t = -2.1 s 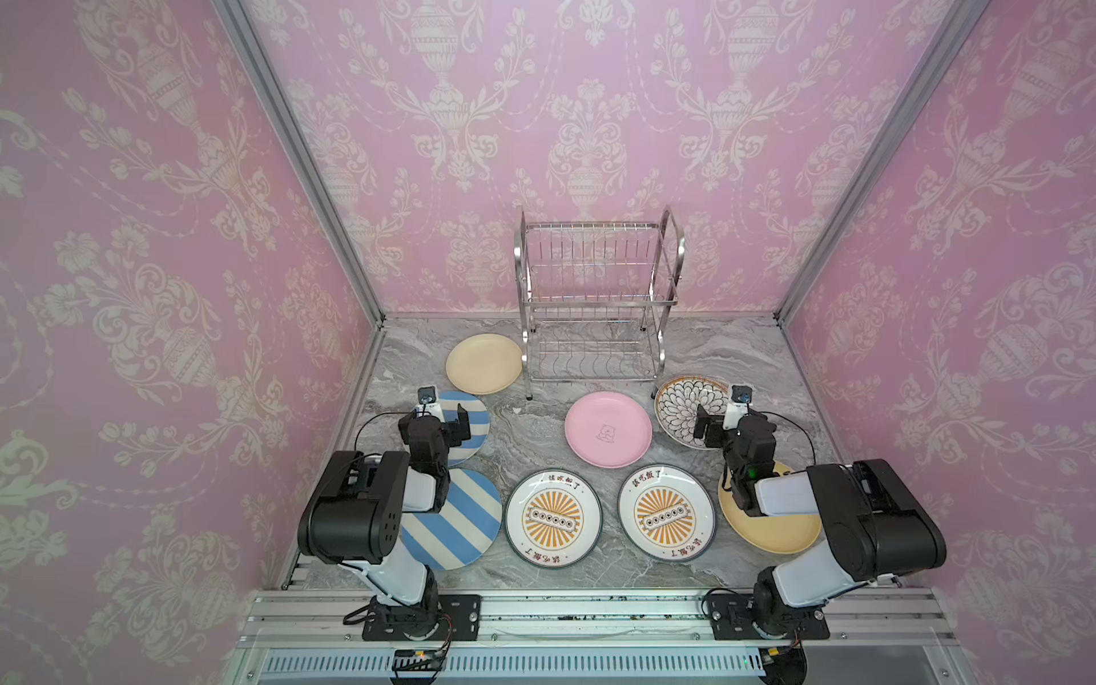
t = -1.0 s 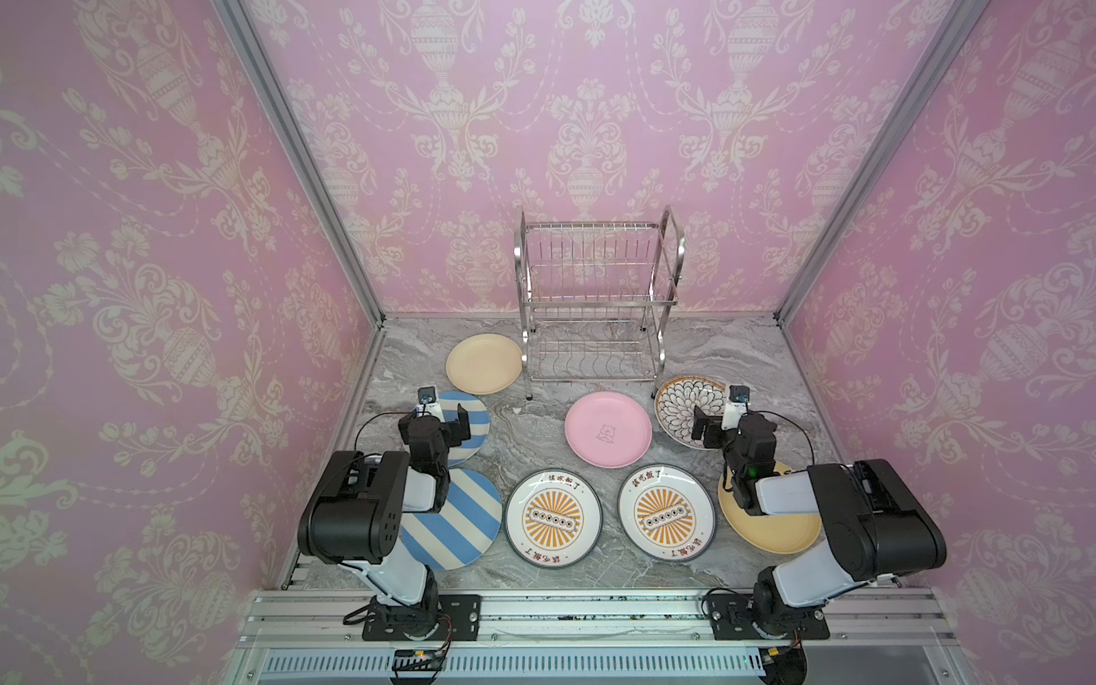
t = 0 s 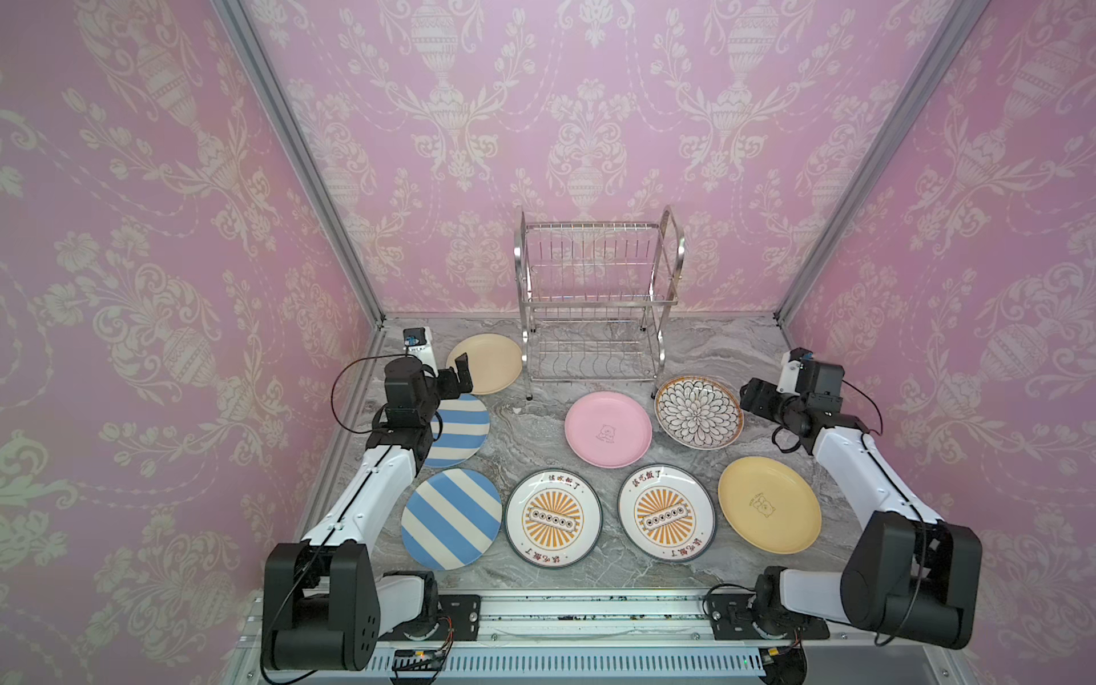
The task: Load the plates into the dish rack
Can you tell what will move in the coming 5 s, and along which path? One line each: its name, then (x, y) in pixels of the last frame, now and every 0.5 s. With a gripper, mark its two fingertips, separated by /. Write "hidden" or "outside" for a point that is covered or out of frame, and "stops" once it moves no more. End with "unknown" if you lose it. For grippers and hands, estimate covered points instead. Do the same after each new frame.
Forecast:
black and white floral plate: (699, 413) (699, 413) (699, 413) (699, 413) (699, 413) (700, 411) (712, 407) (737, 383) (738, 378) (737, 359) (739, 307)
robot's left gripper: (421, 360)/(465, 356) (449, 366)/(489, 367) (456, 363)/(495, 364) (461, 354)/(498, 356) (464, 352)/(501, 354) (472, 347)/(507, 351) (477, 331)/(512, 337) (501, 316)/(533, 328) (518, 310)/(548, 326) (537, 321)/(566, 339) (528, 326)/(560, 344)
robot's right gripper: (742, 390)/(774, 402) (735, 409)/(753, 420) (728, 415)/(745, 426) (726, 414)/(737, 422) (727, 416)/(735, 422) (733, 413)/(736, 415) (748, 415)/(751, 416) (785, 375)/(788, 376) (782, 378)/(785, 379) (785, 351)/(789, 351) (813, 294)/(818, 294)

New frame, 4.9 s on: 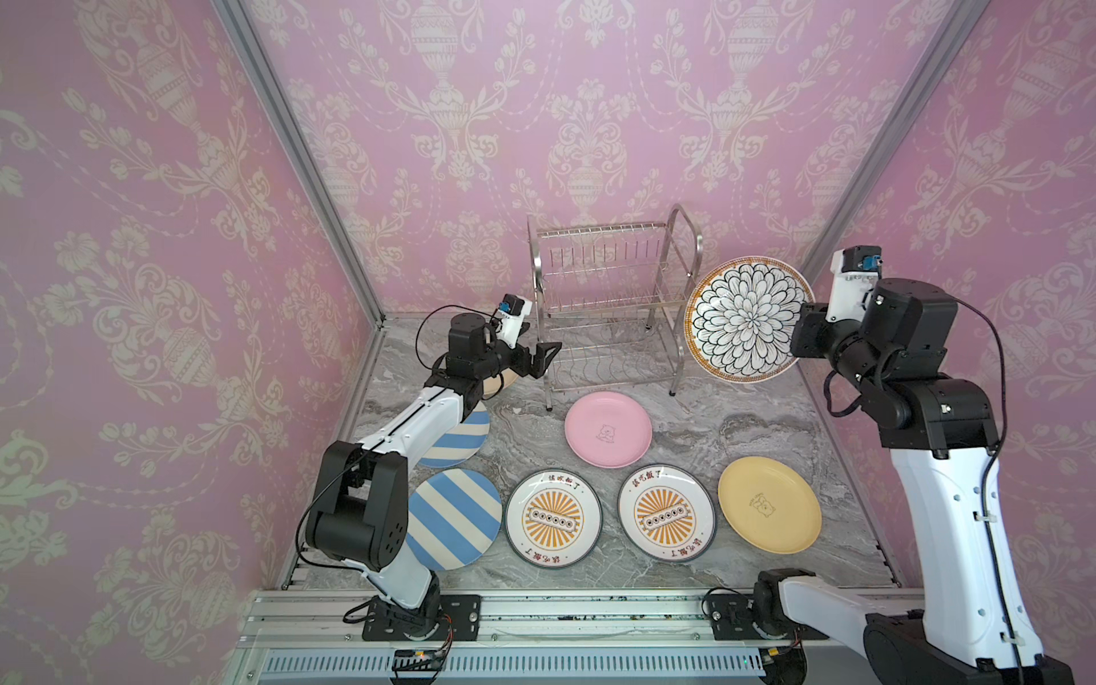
black and white floral plate: (748, 320) (704, 255) (673, 226) (670, 222) (663, 229) (672, 235) stops
robot's left gripper: (528, 326)/(560, 345) (529, 326)/(560, 344) (523, 338)/(555, 355) (521, 350)/(553, 366) stops
robot's right gripper: (804, 306)/(809, 306) (754, 235)/(758, 235) (707, 196)/(711, 195) (694, 202)/(697, 201) (685, 205)/(688, 203) (692, 208)/(695, 207) (686, 214)/(689, 213) (684, 216)/(694, 212) (684, 210)/(703, 203) (691, 207)/(725, 194) (692, 251)/(743, 236)

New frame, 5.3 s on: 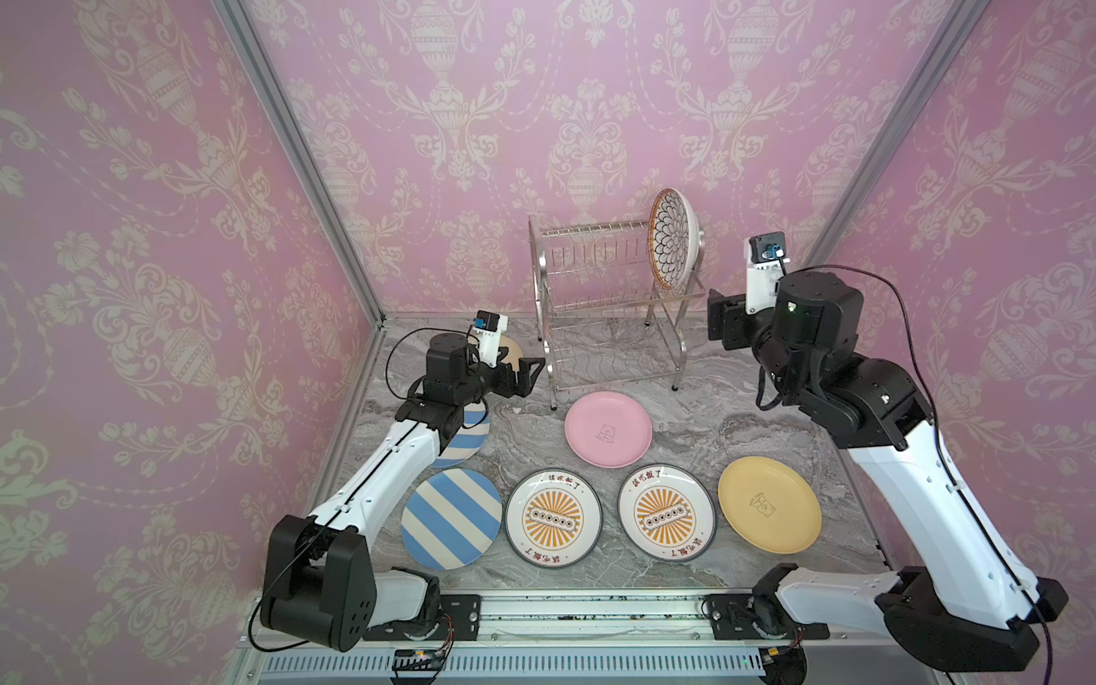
pink plate: (608, 430) (608, 430) (608, 430) (608, 430) (608, 430) (608, 430) (608, 430) (610, 429) (617, 427) (645, 431) (672, 390)
robot's left gripper: (507, 351)/(543, 361) (501, 361)/(537, 367) (513, 401)/(545, 403) (531, 427)/(562, 429) (544, 434)/(576, 438) (555, 433)/(586, 438) (557, 433)/(588, 439) (563, 428)/(593, 435) (562, 414)/(593, 424) (554, 399)/(588, 413) (520, 357)/(557, 370)
robot's right gripper: (711, 293)/(768, 282) (692, 393)/(733, 389) (663, 420)/(690, 425) (644, 424)/(668, 431) (640, 431)/(659, 436) (640, 430)/(652, 434) (641, 431)/(649, 434) (643, 430)/(646, 431) (655, 426)/(657, 426) (684, 421)/(686, 421) (741, 365)/(743, 365)

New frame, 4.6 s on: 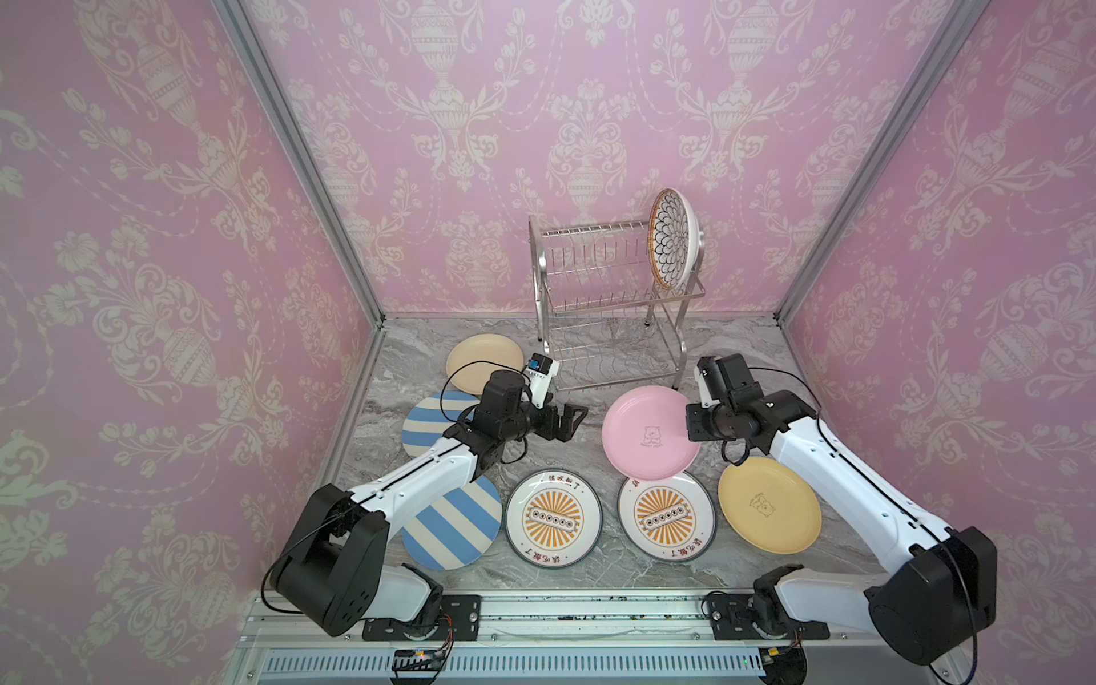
pink plate: (652, 432) (679, 374) (702, 327) (711, 316) (719, 306) (723, 293) (705, 270) (687, 246) (673, 229) (672, 236) (671, 243)
robot's left gripper: (551, 396)/(585, 410) (519, 341)/(555, 354) (536, 319)/(569, 335) (545, 314)/(575, 332) (554, 315)/(583, 335) (582, 327)/(609, 351) (563, 335)/(593, 357) (536, 354)/(571, 373) (522, 365)/(558, 385) (515, 378)/(552, 398) (514, 381)/(550, 399)
robot's right gripper: (696, 421)/(698, 421) (751, 348)/(753, 348) (760, 315)/(763, 314) (769, 309)/(771, 309) (773, 307)/(776, 307) (792, 278)/(795, 278) (746, 232)/(749, 232) (721, 211)/(723, 210) (707, 205)/(708, 205) (699, 211)/(701, 210) (693, 222)/(695, 221)

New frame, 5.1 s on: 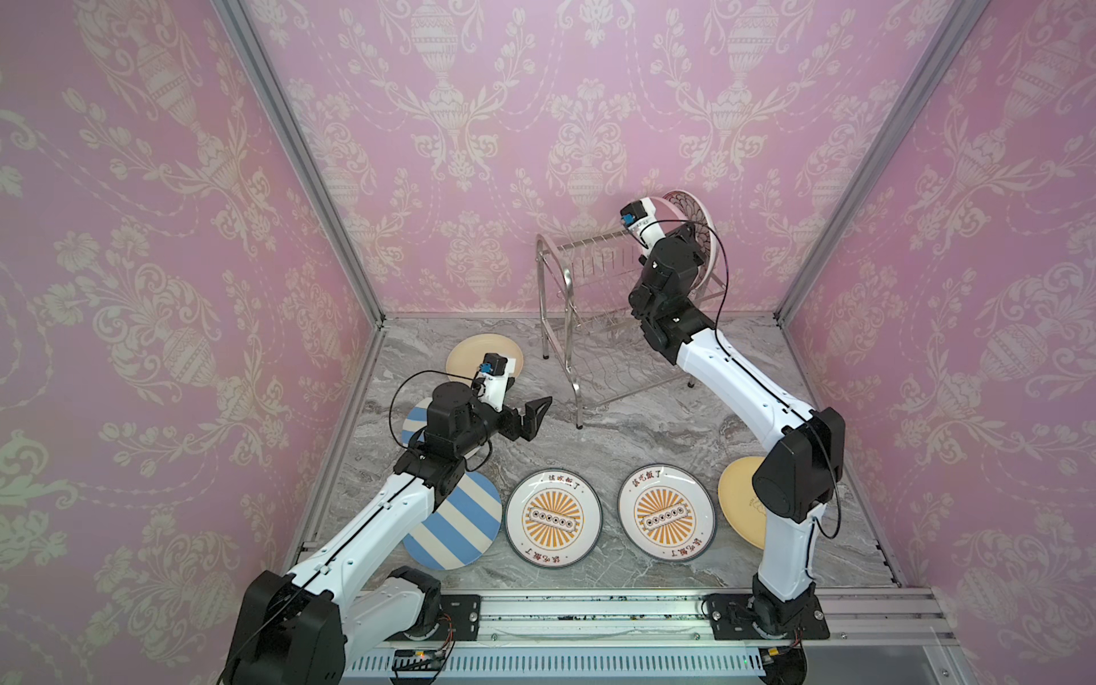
robot's right gripper: (691, 225)/(692, 224) (691, 226)/(693, 225) (695, 222)/(696, 221) (699, 217)/(701, 216) (698, 212)/(699, 211) (701, 218)/(702, 218) (701, 223)/(702, 222) (689, 231)/(707, 222) (680, 236)/(710, 219) (691, 235)/(730, 217) (720, 268)/(778, 253)

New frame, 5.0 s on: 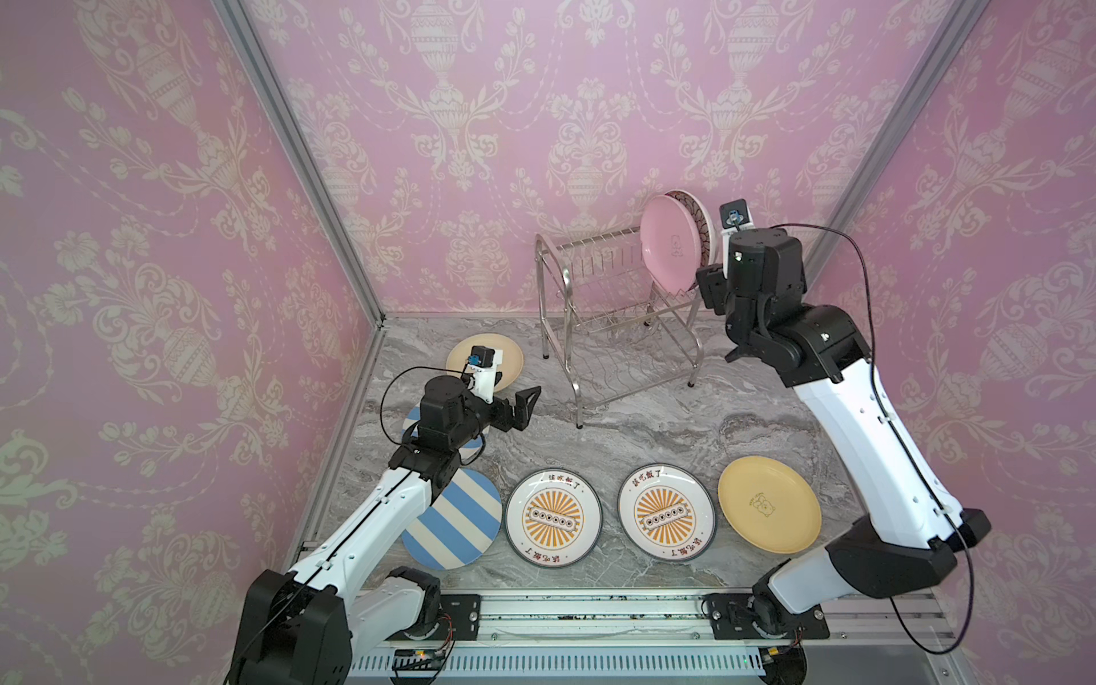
robot's left gripper: (501, 376)/(539, 390) (480, 377)/(522, 383) (464, 394)/(506, 390) (446, 416)/(485, 402) (463, 462)/(501, 447) (479, 488)/(518, 476) (489, 499)/(527, 487) (496, 514)/(535, 503) stops
robot's right gripper: (720, 268)/(778, 253) (694, 420)/(741, 415) (658, 468)/(694, 470) (596, 469)/(623, 466) (588, 497)/(610, 489) (589, 509)/(609, 501) (584, 510)/(602, 503) (580, 508)/(594, 503) (582, 507)/(592, 504) (585, 505)/(591, 504) (584, 496)/(587, 496)

